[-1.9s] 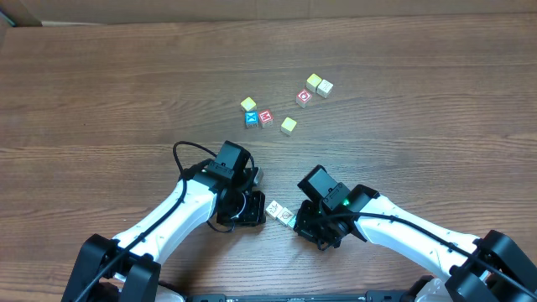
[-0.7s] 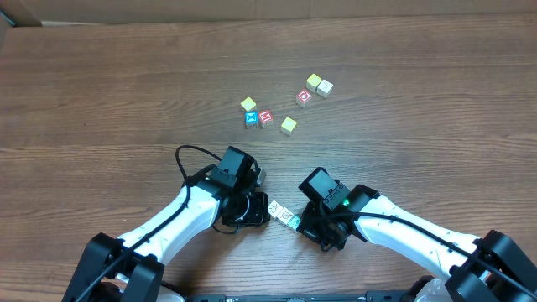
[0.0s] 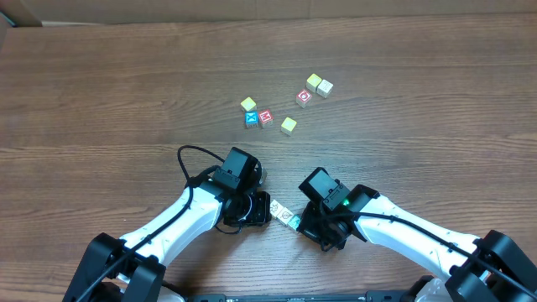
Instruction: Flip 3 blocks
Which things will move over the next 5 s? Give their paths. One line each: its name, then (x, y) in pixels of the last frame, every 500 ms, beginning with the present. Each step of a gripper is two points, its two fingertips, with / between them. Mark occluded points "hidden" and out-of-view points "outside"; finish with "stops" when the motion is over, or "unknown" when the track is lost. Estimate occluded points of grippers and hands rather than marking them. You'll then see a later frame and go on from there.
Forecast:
robot's left gripper: (268, 219)/(268, 219) (268, 218)/(268, 218) (268, 218)/(268, 218) (268, 218)/(269, 218) (262, 217)/(262, 217) (254, 216)/(254, 216) (251, 210)/(251, 210) (246, 202)/(246, 202) (252, 199)/(252, 199) (258, 200)/(258, 200) (264, 205)/(264, 205)
robot's right gripper: (309, 235)/(309, 235) (309, 235)/(309, 235) (309, 235)/(309, 235) (309, 236)/(309, 236) (311, 235)/(311, 235) (304, 220)/(304, 220) (307, 227)/(307, 227) (305, 232)/(305, 232) (300, 234)/(300, 234) stops

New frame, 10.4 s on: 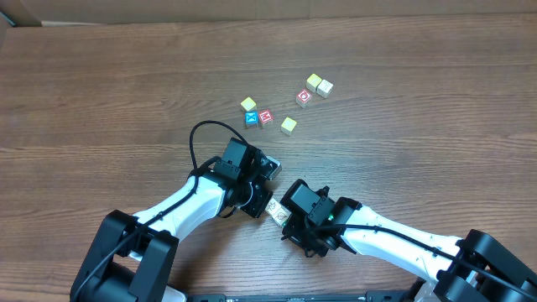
robot's right gripper: (294, 238)/(294, 238) (293, 240)/(293, 240) (292, 240)/(292, 240) (293, 242)/(293, 242) (292, 242)/(292, 242) (292, 242)/(292, 242) (292, 242)/(292, 242) (292, 242)/(292, 242) (291, 242)/(291, 242) (289, 243)/(289, 243) (285, 246)/(285, 246)

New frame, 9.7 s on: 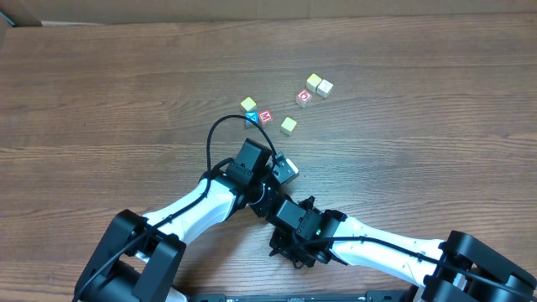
robot's left gripper: (277, 195)/(277, 195) (277, 194)/(277, 194) (276, 191)/(276, 191) (273, 183)/(273, 183) (266, 177)/(266, 177) (258, 176)/(258, 176) (217, 175)/(222, 174) (171, 172)/(181, 168) (143, 195)/(162, 188) (138, 219)/(189, 220) (141, 228)/(192, 229)
robot's right gripper: (281, 248)/(281, 248) (281, 247)/(281, 247) (282, 246)/(282, 246) (282, 246)/(282, 246) (280, 254)/(280, 254) (290, 271)/(290, 271) (324, 263)/(325, 263) (382, 207)/(384, 210) (408, 119)/(448, 152) (415, 115)/(463, 143) (414, 115)/(462, 142)

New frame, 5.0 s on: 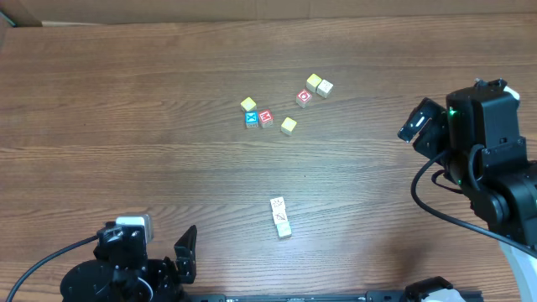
robot's right gripper: (414, 115)/(462, 142) (413, 114)/(460, 142) (431, 120)/(478, 150) (485, 174)/(505, 197) (429, 163)/(446, 174) (401, 164)/(431, 169) (384, 171)/(422, 170) (381, 173)/(425, 168) stops

